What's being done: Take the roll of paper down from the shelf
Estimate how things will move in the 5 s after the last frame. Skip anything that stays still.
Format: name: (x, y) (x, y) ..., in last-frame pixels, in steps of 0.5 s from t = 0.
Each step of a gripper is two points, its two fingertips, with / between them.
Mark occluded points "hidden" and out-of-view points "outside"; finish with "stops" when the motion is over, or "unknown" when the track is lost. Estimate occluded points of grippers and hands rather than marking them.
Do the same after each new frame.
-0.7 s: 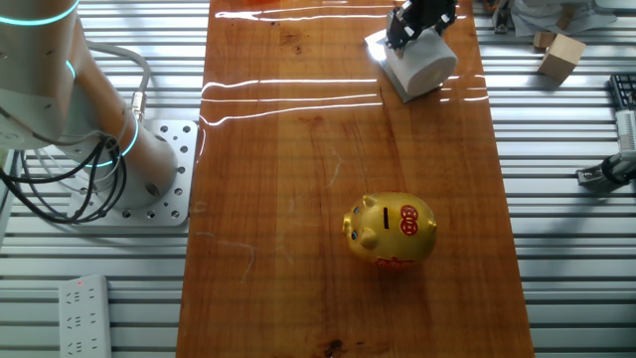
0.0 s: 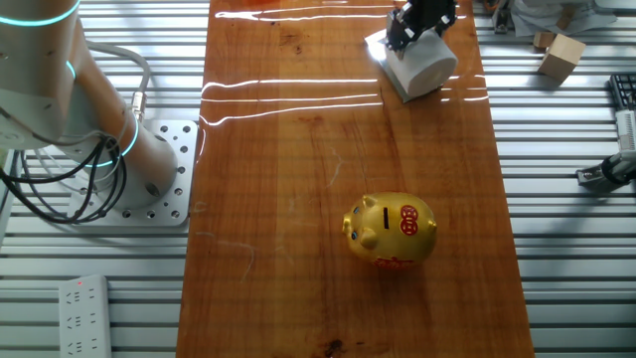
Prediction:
white paper roll: (420, 60) (424, 66) (428, 71) (434, 79) (439, 86) (441, 92) (442, 98) stops
gripper: (399, 57)/(433, 41) (404, 60)/(438, 44) (406, 69)/(440, 52) (414, 76)/(448, 59) (419, 87)/(453, 68) (422, 93)/(455, 75) (419, 99)/(453, 80) stops

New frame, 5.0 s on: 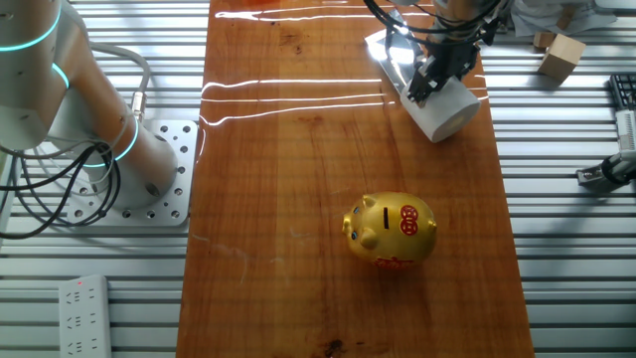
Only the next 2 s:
gripper: (420, 103)/(452, 83) (419, 103)/(454, 81) (416, 103)/(457, 79) (421, 93)/(462, 69) (410, 73)/(460, 57)

